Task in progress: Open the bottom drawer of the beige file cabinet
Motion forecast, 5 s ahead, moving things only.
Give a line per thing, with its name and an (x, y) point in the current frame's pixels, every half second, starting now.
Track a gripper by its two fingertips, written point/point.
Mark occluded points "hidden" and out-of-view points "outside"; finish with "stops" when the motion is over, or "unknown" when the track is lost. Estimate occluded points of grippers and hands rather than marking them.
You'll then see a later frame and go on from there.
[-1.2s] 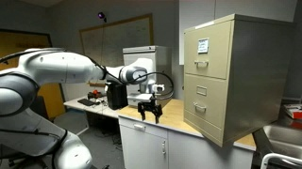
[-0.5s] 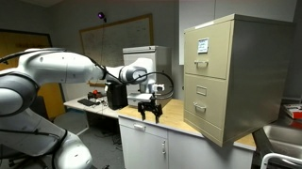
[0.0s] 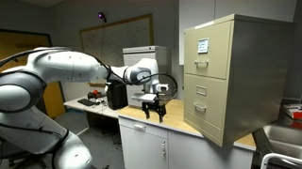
gripper: (161, 122)/(149, 118) (179, 110)/(167, 106) (193, 104)/(183, 97) (203, 101)/(193, 92) (204, 111)/(196, 100) (207, 118)/(203, 106) (203, 116)/(200, 104) (201, 113)/(199, 107) (200, 110)/(199, 107) stops

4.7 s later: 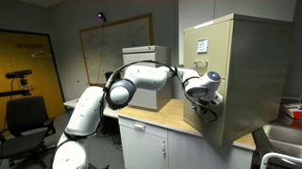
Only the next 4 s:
beige file cabinet drawer: (204, 99) (202, 101) (200, 103) (197, 105) (193, 107) stops
gripper: (200, 110)/(199, 108) (197, 112)/(197, 109) (191, 114)/(190, 112) (183, 117)/(182, 114) (174, 120)/(173, 117) (167, 122)/(166, 120) (168, 127)/(165, 120) (171, 129)/(165, 119) (173, 126)/(166, 115)

